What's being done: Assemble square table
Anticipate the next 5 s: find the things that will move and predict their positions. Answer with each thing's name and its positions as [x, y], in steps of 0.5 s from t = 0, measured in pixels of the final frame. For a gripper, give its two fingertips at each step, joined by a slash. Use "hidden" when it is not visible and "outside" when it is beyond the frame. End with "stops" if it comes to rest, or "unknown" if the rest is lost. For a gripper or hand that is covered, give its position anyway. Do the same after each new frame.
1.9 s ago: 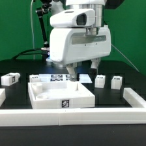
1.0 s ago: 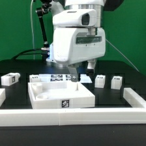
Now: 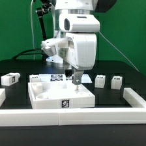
white square tabletop: [60, 95] [60, 95] [60, 95] [60, 95] [60, 95] [60, 95] [60, 95] [63, 96] [63, 96] [86, 98] [99, 100]
gripper: [76, 83]/[68, 77] [73, 84]/[63, 77] [67, 84]/[59, 77] [65, 85]/[58, 78] [63, 86]/[57, 78] [59, 92]/[53, 83] [57, 90]/[54, 85] [56, 88]/[55, 87] [56, 88]/[56, 87] [81, 88]/[81, 87] [93, 91]/[92, 90]

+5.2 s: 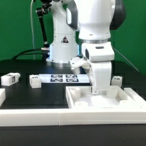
gripper: [94, 92]/[94, 91] [93, 93]/[92, 91] [93, 93]/[89, 85] [96, 78]/[95, 71] [93, 78]/[94, 72] [96, 78]/[106, 73] [94, 77]/[111, 73] [100, 75]/[121, 74] [103, 75]/[123, 75] [105, 75]/[125, 75] [107, 75]/[128, 74]

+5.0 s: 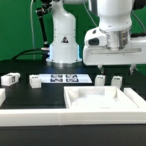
white table leg with markers: [117, 83] [117, 83] [117, 83] [117, 83] [117, 83] hidden hidden [114, 73] [113, 72] [111, 72] [110, 71]
gripper: [107, 75]/[128, 74] [107, 75]/[127, 74] [105, 76]/[125, 75] [107, 78]/[127, 78] [110, 82]/[130, 82] [111, 83]/[130, 83] [115, 83]/[124, 83] [114, 80]/[123, 80] [107, 70]/[116, 69] [104, 72]/[113, 70] [104, 68]/[114, 66]

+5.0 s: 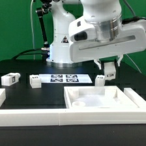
white table leg with markers: [110, 71] [108, 69] [107, 68] [106, 71] [105, 71] [103, 73] [106, 76] [114, 81] [117, 81] [121, 83] [122, 84]
gripper: [104, 68]/[114, 66] [101, 66]/[112, 64] [100, 60]/[111, 58] [100, 60]/[111, 58] [98, 63]/[109, 60] [97, 63]/[109, 62] [98, 66]/[109, 64] [108, 69]/[120, 67] [110, 69]/[122, 68] [115, 71]/[126, 70] [116, 72]/[127, 71]

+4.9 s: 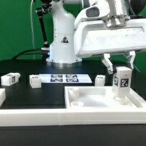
white table leg with markers: [122, 84] [124, 84] [125, 86] [124, 89] [124, 90] stops
gripper: [115, 72]/[127, 71] [119, 72]/[129, 71] [119, 74]/[129, 73] [118, 78]/[128, 77] [116, 80]/[129, 78] [111, 81]/[135, 78] [111, 74]/[136, 71] [113, 78]/[137, 74] [114, 82]/[138, 76] [111, 84]/[135, 78] [113, 84]/[137, 79]

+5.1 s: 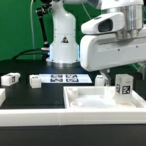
white square tabletop: [98, 102] [99, 102] [99, 102] [102, 102] [104, 102] [106, 102] stops
white table leg with markers: [124, 91] [123, 90] [124, 90] [126, 90] [129, 90] [131, 91] stops
gripper: [113, 85]/[137, 80] [120, 84]/[130, 82] [119, 84]/[131, 82] [122, 83]/[134, 83] [123, 83]/[134, 84] [127, 82]/[135, 84] [125, 81]/[139, 86] [122, 81]/outside [120, 82]/outside [120, 84]/outside [125, 84]/[140, 81]

